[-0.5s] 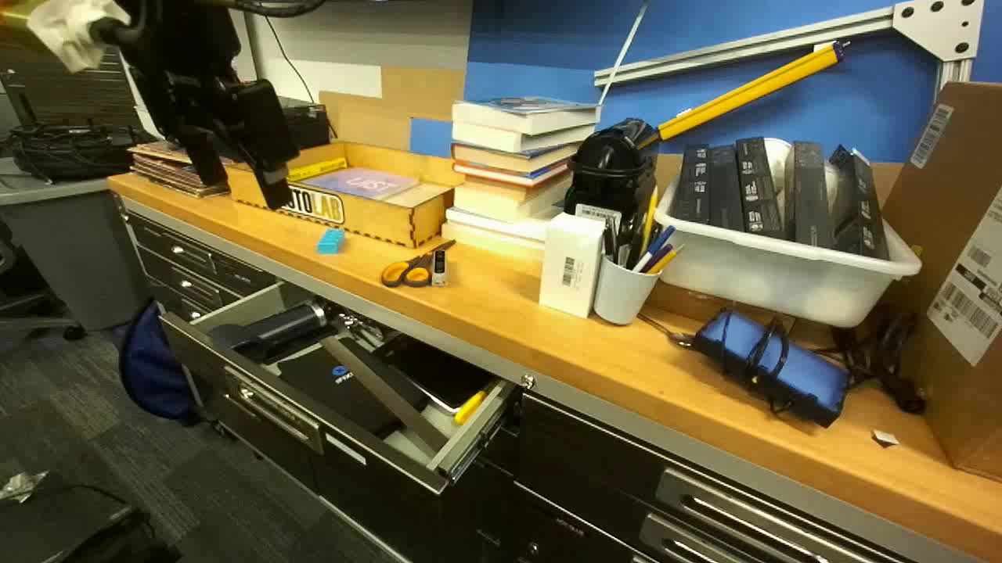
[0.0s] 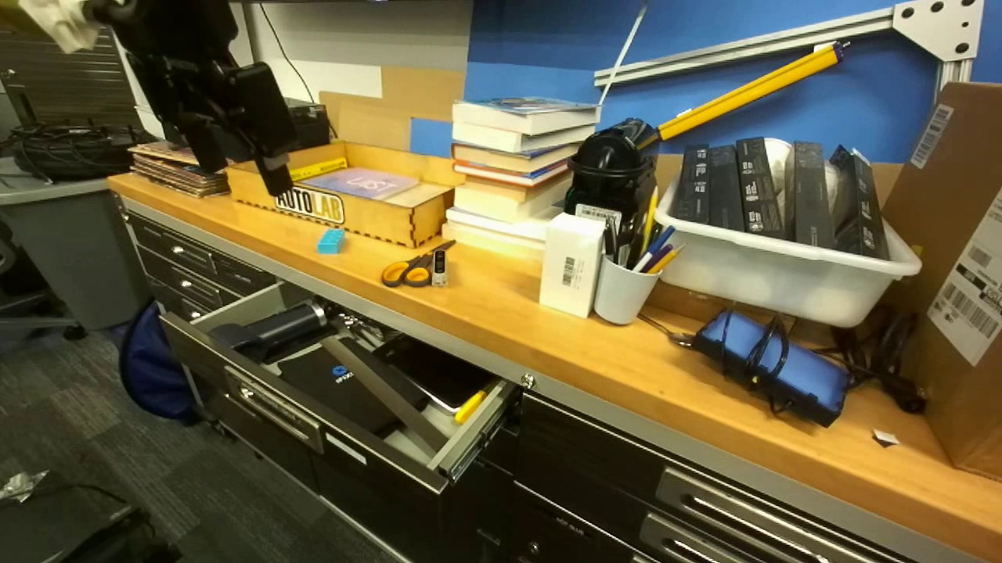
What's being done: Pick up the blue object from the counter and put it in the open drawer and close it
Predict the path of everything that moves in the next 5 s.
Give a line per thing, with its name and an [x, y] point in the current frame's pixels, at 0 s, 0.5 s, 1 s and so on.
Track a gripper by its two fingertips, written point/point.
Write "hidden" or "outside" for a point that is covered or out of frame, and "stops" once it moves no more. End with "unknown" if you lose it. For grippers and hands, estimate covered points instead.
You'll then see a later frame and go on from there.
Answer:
blue toy block: [330, 241] [330, 241] [330, 241] [330, 241] [330, 241] [329, 241] [330, 244] [328, 275] [332, 323] [345, 352] [359, 382]
gripper: [283, 191]/[222, 172] [302, 183]/[238, 174] [348, 188]/[287, 186] [384, 213]/[334, 214] [354, 235]/[306, 234] [345, 249]/[309, 249] [343, 249]/[324, 248] [337, 282]/[315, 280] [347, 331]/[317, 325] [355, 345]/[293, 330] [319, 411]/[254, 387]

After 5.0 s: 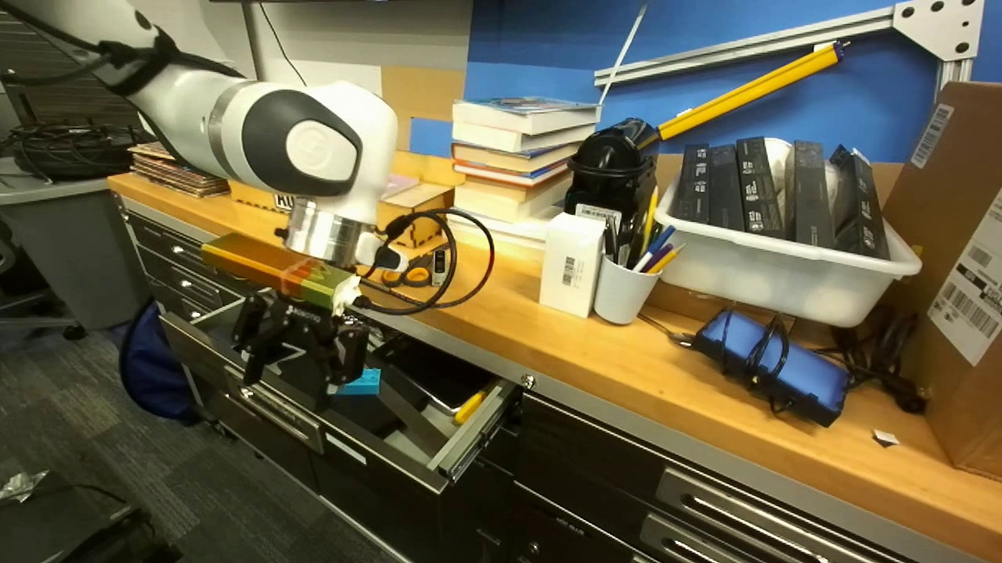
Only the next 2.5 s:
blue toy block: [359, 382] [376, 369] [391, 358] hidden hidden hidden
black drawer with metal handle: [338, 385] [357, 374] [374, 363] [388, 357] [402, 350] [413, 344]
gripper: [319, 411]/[254, 387] [313, 452]/[266, 413] [343, 423]/[316, 380] [387, 393]/[371, 352] [385, 362]/[371, 326] [366, 273]/[335, 251]

